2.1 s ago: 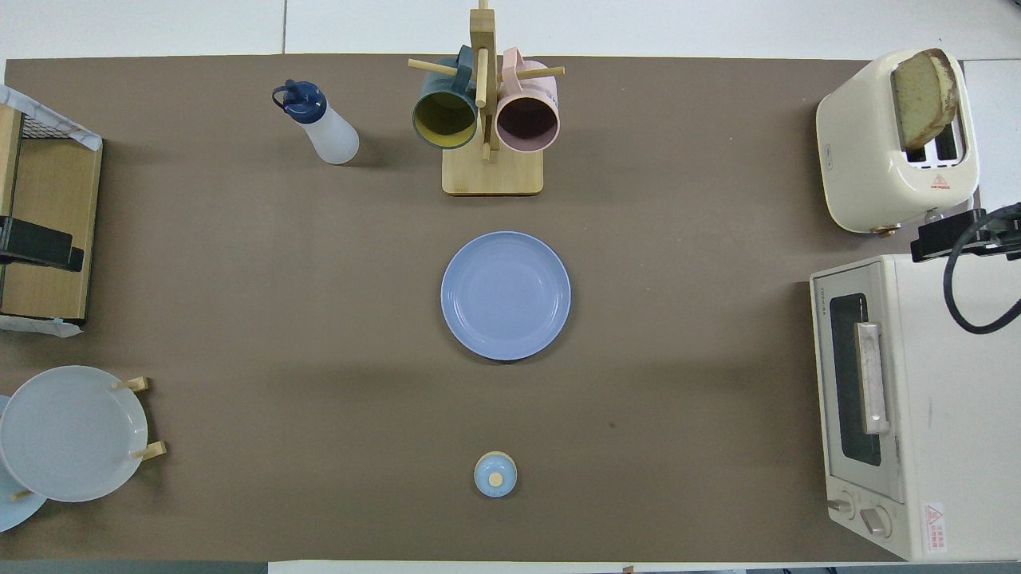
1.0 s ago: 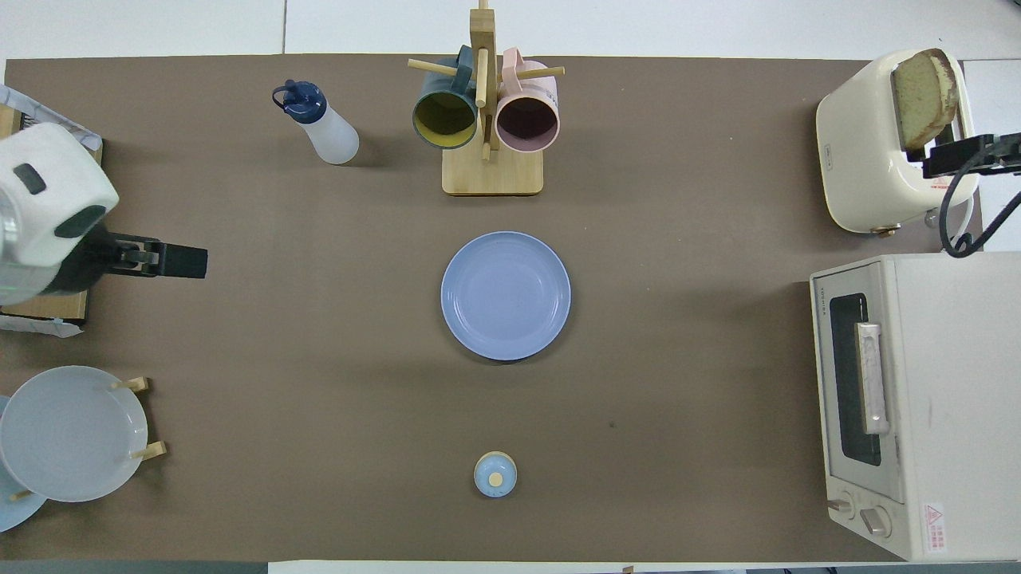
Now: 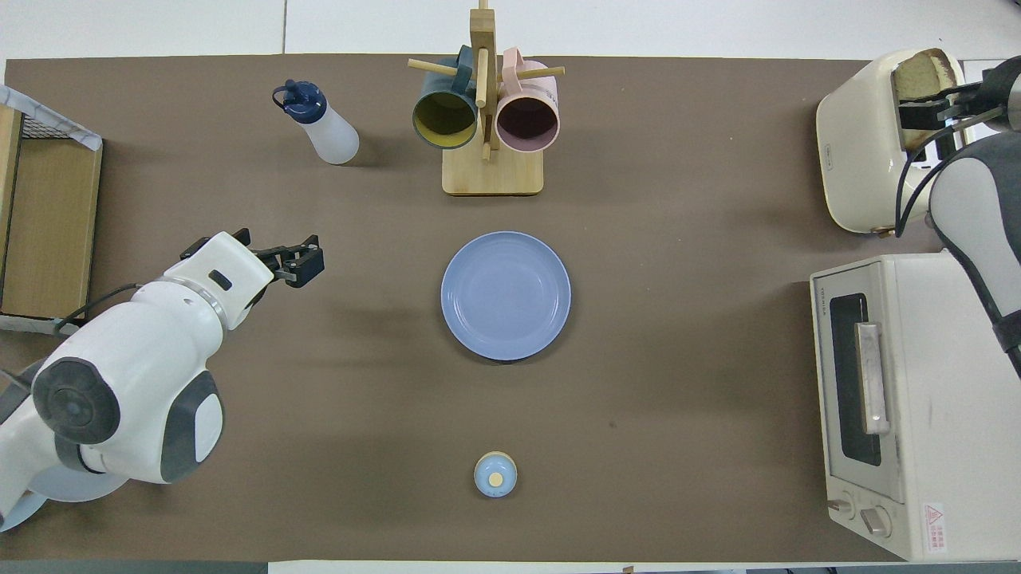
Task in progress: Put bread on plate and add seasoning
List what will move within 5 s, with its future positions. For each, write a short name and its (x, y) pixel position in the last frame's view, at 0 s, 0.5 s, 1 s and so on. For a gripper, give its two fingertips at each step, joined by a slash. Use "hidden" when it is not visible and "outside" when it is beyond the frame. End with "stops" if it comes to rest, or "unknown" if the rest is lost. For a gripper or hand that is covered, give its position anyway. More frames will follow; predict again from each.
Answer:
slice of bread: (922, 100) (922, 100) (919, 100) (925, 111) (858, 172) (663, 256) (516, 289) (492, 294) (483, 300) (487, 293) (494, 289)
robot's left gripper: (312, 236)/(249, 231) (342, 228)/(285, 224) (348, 207)/(293, 208) (355, 176)/(301, 181) (353, 145)/(298, 151) (354, 136)/(299, 142) (359, 133)/(304, 137) (347, 120)/(291, 125) (350, 120)/(294, 124) (348, 118)/(301, 121) (340, 117)/(312, 119)
robot's right gripper: (986, 74)/(908, 101) (982, 78)/(912, 93) (938, 79)/(919, 84) (972, 68)/(966, 71) (859, 140)/(853, 144) (678, 220)/(672, 221) (523, 266)/(518, 266) (492, 281)/(487, 281) (489, 283)/(484, 283) (496, 279)/(491, 279) (506, 275)/(502, 275)

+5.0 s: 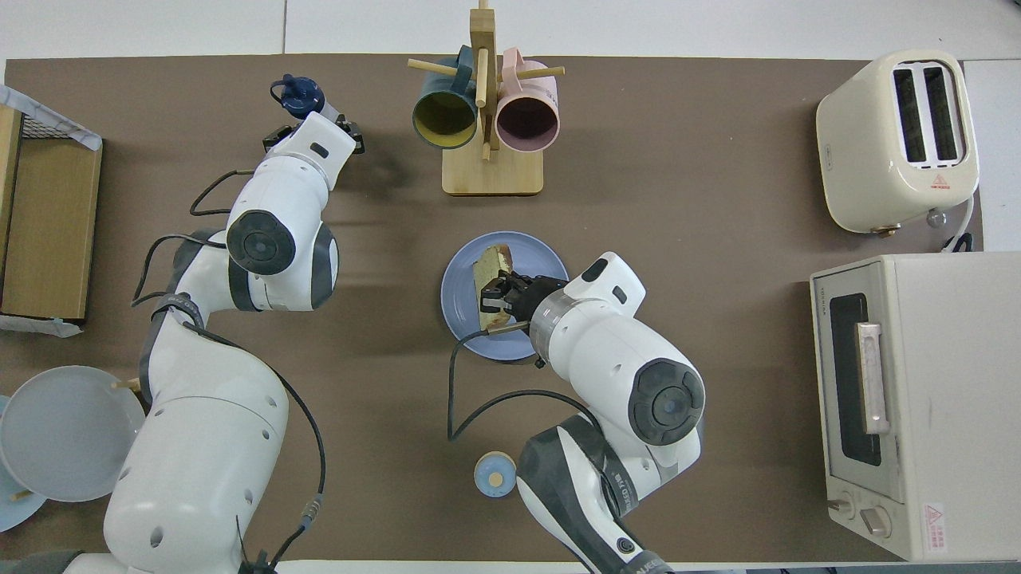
slice of bread: (495, 289) (517, 281) (527, 283) stops
seasoning bottle with blue cap: (319, 121) (305, 115) (274, 118) (236, 161) (233, 244) (301, 343) (321, 390) (321, 410) stops
robot's left gripper: (340, 117)/(312, 119) (333, 118)/(307, 119) (292, 121)/(263, 114) (259, 179)/(233, 162) (236, 273)/(218, 246) (302, 383)/(292, 350) (307, 416)/(303, 380) (303, 431)/(302, 394) stops
robot's right gripper: (507, 274)/(502, 275) (554, 266)/(550, 266) (565, 273)/(544, 272) (600, 268)/(543, 269) (615, 251)/(552, 255) (642, 253)/(578, 261) (620, 275)/(552, 274) (573, 315)/(499, 305) (521, 319)/(444, 302) (494, 325)/(416, 308) (443, 354)/(369, 343)

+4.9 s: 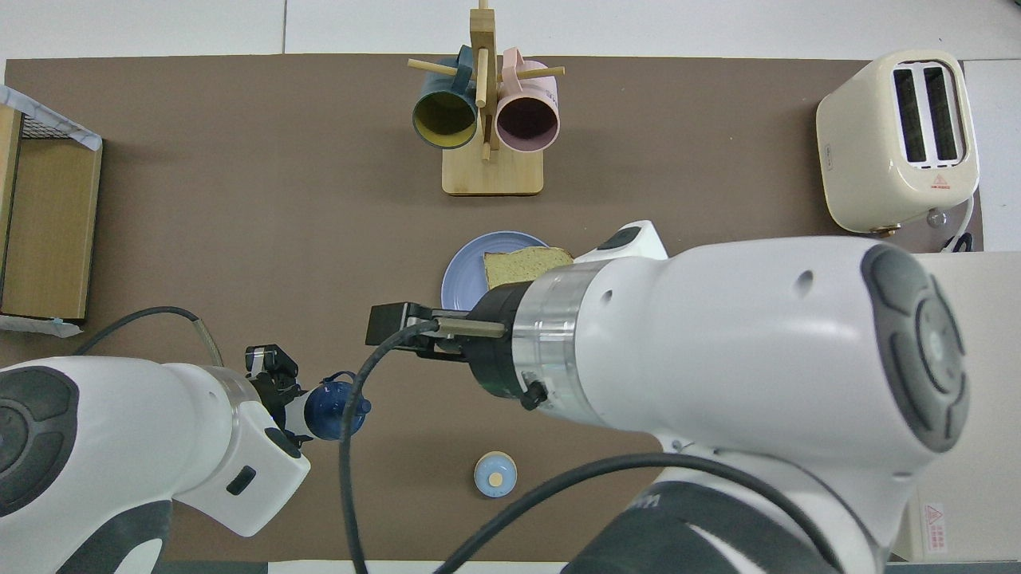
seasoning bottle with blue cap: (321, 413) (321, 413) (321, 413) (321, 413) (321, 412) (321, 409) (323, 409) (324, 405) (324, 400) (326, 391) (349, 364)
robot's left gripper: (303, 432)/(302, 395) (303, 434)/(302, 397) (303, 434)/(302, 397) (303, 434)/(302, 397) (303, 434)/(301, 397) (304, 430)/(302, 393) (306, 431)/(303, 394) (309, 424)/(306, 388) (305, 420)/(302, 384) (299, 416)/(294, 380) (322, 386)/(314, 353)
robot's right gripper: (456, 342)/(382, 330) (407, 392)/(352, 389) (395, 396)/(354, 394) (380, 409)/(347, 408) (368, 407)/(362, 407) (374, 394)/(370, 393) (403, 345)/(399, 343) (417, 327)/(414, 325) (468, 289)/(452, 279) (542, 292)/(481, 247) (755, 287)/(682, 262)

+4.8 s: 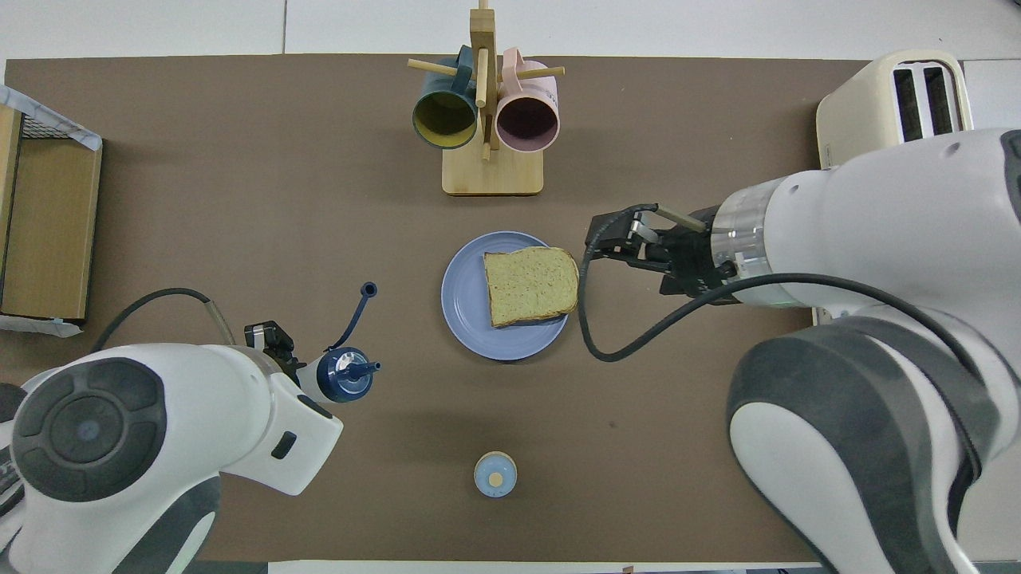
seasoning bottle with blue cap: (329, 379) (378, 343) (407, 323) (400, 326) (386, 322) (385, 307) (383, 291) (399, 294) (406, 285) (389, 261) (404, 269)
robot's left gripper: (305, 401)/(298, 366) (352, 361)/(344, 330) (394, 352)/(388, 323) (377, 337)/(372, 308) (365, 338)/(362, 308) (352, 331)/(350, 301) (357, 301)/(358, 273) (373, 301)/(376, 272) (399, 300)/(406, 272) (359, 261)/(366, 232) (393, 280)/(401, 252)
robot's right gripper: (666, 282)/(598, 251) (881, 272)/(805, 254) (921, 238)/(840, 234) (964, 240)/(882, 233) (950, 253)/(866, 250) (949, 253)/(863, 252) (960, 258)/(873, 256) (976, 244)/(890, 239) (985, 248)/(899, 242) stops

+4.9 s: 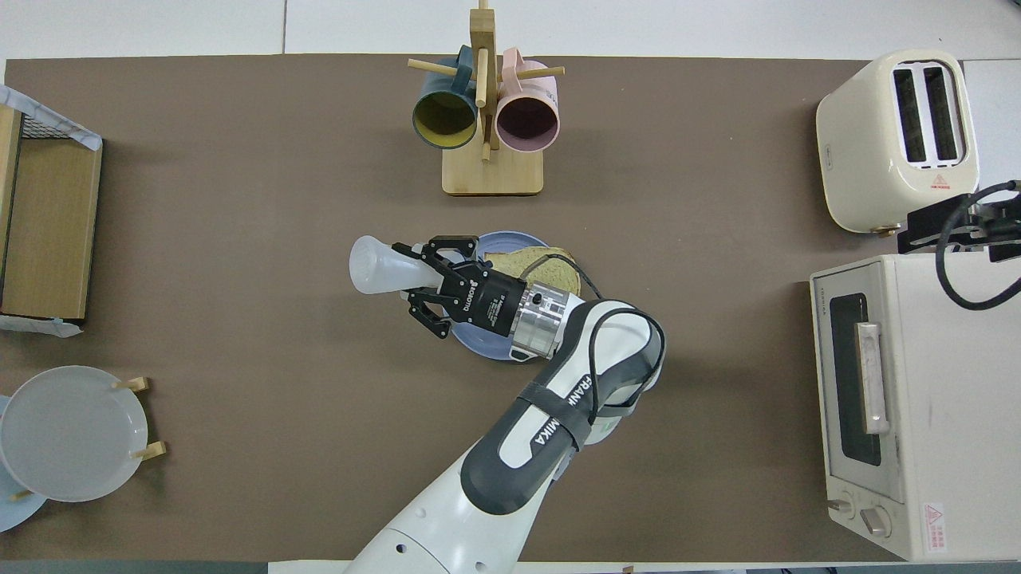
seasoning bottle with blue cap: (405, 269) (396, 264) (389, 264) (390, 264) (383, 210) (323, 161) (304, 154) (296, 149) (315, 157) stops
robot's left gripper: (384, 275)/(392, 247) (404, 289)/(413, 262) (361, 264)/(367, 235) (357, 285)/(352, 256) (312, 234)/(286, 211) (327, 196)/(296, 185) (309, 162)/(279, 159) (323, 155)/(295, 152) (336, 157)/(310, 153) (343, 162)/(317, 156) (338, 161)/(308, 155)

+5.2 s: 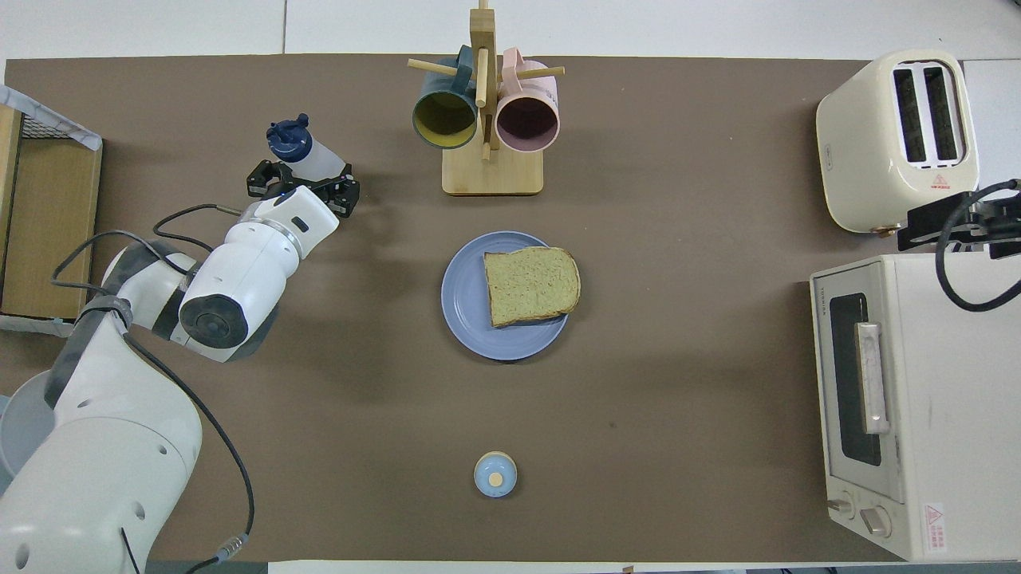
robot's left gripper: (345, 166)/(296, 155) (343, 171)/(287, 159) (325, 212)/(267, 205) (363, 245)/(296, 237) (341, 241)/(265, 235) (199, 251)/(113, 235) (98, 272)/(13, 250) (49, 279)/outside (50, 263)/outside (52, 244)/outside (78, 252)/outside

